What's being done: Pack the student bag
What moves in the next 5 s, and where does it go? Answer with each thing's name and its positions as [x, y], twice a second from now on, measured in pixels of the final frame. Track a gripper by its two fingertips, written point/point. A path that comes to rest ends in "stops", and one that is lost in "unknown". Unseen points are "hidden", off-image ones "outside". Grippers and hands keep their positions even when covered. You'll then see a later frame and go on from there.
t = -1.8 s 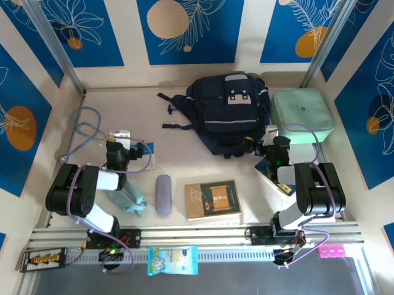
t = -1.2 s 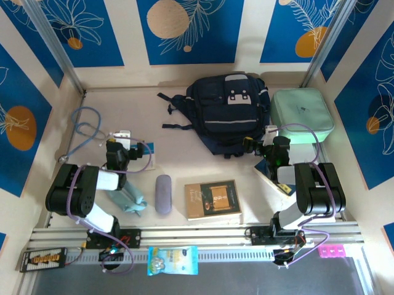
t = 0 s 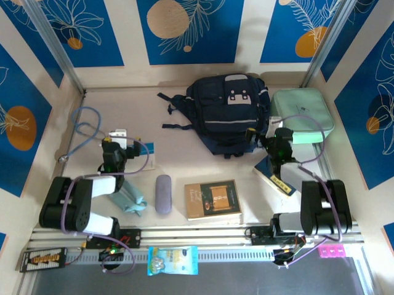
navy backpack: [227, 114] [227, 114] [227, 114] [214, 117] [210, 118] [209, 118] [208, 118] [203, 119] [199, 120] [197, 120] [194, 119]
robot's left gripper: [112, 139]/[134, 138] [106, 124]/[127, 117] [120, 131]/[139, 126] [121, 131]/[140, 127] [131, 132]/[148, 127] [165, 145]/[180, 140] [180, 147]/[194, 140] [159, 132]/[173, 126] [149, 130]/[165, 124] [186, 154]/[198, 152] [187, 151]/[195, 149]
robot's right gripper: [251, 130]/[272, 130] [242, 121]/[260, 128] [242, 138]/[257, 149] [208, 149]/[222, 154] [222, 130]/[236, 140] [249, 111]/[255, 116] [249, 123]/[250, 124] [231, 139]/[232, 141] [231, 141]/[236, 147] [228, 141]/[229, 143] [221, 137]/[221, 137]

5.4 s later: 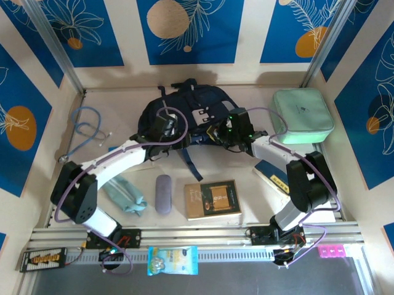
robot's left gripper: [173, 141]/[187, 140] [186, 142]/[195, 143] [189, 138]/[196, 139] [190, 137]/[193, 137] [190, 136]/[196, 136] [192, 134]/[193, 134] [185, 145]/[185, 145] [180, 148]/[182, 148] [182, 145]/[187, 146] [182, 147]/[182, 147] [175, 145]/[175, 145]
robot's right gripper: [209, 132]/[209, 133] [204, 127]/[205, 127] [203, 124]/[203, 125] [203, 123]/[203, 124] [202, 123]/[203, 123] [203, 122]/[203, 122] [208, 125]/[209, 126] [214, 125]/[214, 126] [214, 124]/[214, 124] [214, 122]/[215, 123] [220, 122]/[221, 122]

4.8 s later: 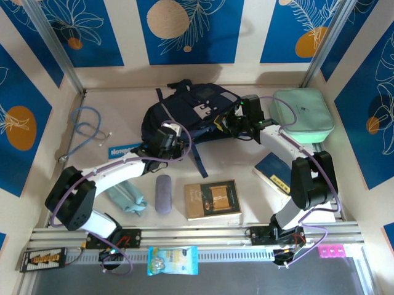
navy backpack: [191, 114] [198, 115] [200, 116] [201, 116] [201, 116] [202, 117] [203, 119] [205, 120] [206, 121] stops
robot's left gripper: [180, 146]/[180, 146] [174, 147]/[174, 147] [180, 152]/[183, 152] [186, 157]/[192, 159] [185, 155]/[190, 157] [188, 155]/[188, 155] [191, 153]/[191, 153] [200, 159]/[200, 159] [211, 158]/[211, 158] [211, 160]/[211, 160] [204, 158]/[204, 158]
robot's right gripper: [216, 122]/[217, 122] [227, 123]/[228, 123] [232, 123]/[237, 129] [236, 120]/[243, 129] [233, 126]/[240, 135] [232, 127]/[239, 137] [222, 141]/[228, 151] [219, 134]/[224, 141] [225, 140]/[231, 151] [216, 145]/[220, 155] [220, 151]/[221, 152]

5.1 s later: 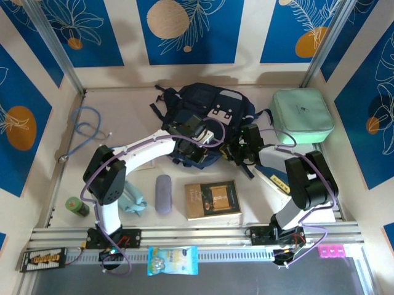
robot's left gripper: [201, 158]/[201, 158] [199, 161]/[199, 161] [197, 162]/[201, 164] [197, 160]/[202, 162] [200, 162]/[204, 162] [202, 161]/[206, 162] [203, 160]/[206, 160] [197, 161]/[198, 161] [189, 159]/[189, 159] [211, 160]/[211, 160] [219, 159]/[219, 159]
robot's right gripper: [222, 151]/[223, 152] [223, 151]/[224, 152] [223, 151]/[224, 152] [223, 151]/[224, 152] [223, 151]/[224, 152] [223, 151]/[224, 152] [223, 151]/[224, 152] [224, 149]/[225, 150] [226, 144]/[227, 145] [241, 129]/[249, 139] [235, 148]/[245, 163]

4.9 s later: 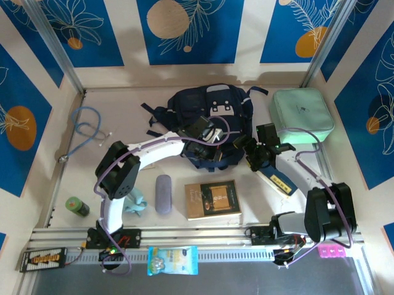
robot's left gripper: [219, 159]/[219, 159] [219, 160]/[219, 160] [217, 162]/[217, 162] [205, 161]/[205, 161] [189, 158]/[189, 158] [210, 163]/[210, 163] [214, 163]/[214, 163] [211, 164]/[211, 164] [189, 156]/[189, 156] [181, 146]/[181, 146] [174, 138]/[174, 138]
robot's right gripper: [237, 146]/[248, 162] [226, 146]/[236, 162] [227, 151]/[232, 160] [229, 153]/[232, 158] [236, 147]/[240, 151] [247, 138]/[255, 150] [234, 157]/[243, 169] [234, 161]/[238, 166] [236, 161]/[238, 163] [236, 159]/[237, 162] [227, 155]/[229, 157]

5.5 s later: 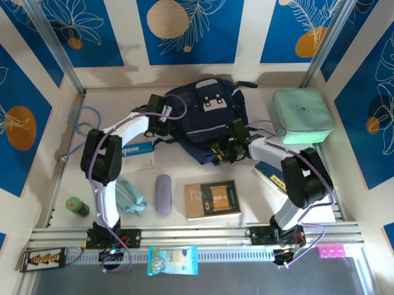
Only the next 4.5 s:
brown book: [212, 199] [212, 199] [212, 199] [218, 194] [223, 190] [227, 187] [227, 187] [227, 187] [229, 187] [232, 188]
robot's left gripper: [159, 129]/[165, 131] [154, 124]/[169, 125] [157, 134]/[176, 133] [165, 146]/[184, 147] [184, 162]/[201, 165] [206, 174]/[221, 178] [213, 175]/[223, 178] [215, 178]/[223, 180] [222, 177]/[229, 179] [223, 177]/[230, 180]
robot's right gripper: [215, 150]/[218, 154] [221, 144]/[232, 153] [219, 194]/[232, 200] [224, 187]/[236, 192] [238, 161]/[250, 166] [241, 187]/[251, 194] [243, 187]/[248, 191] [243, 187]/[248, 191] [248, 192]/[251, 196] [248, 193]/[251, 197]

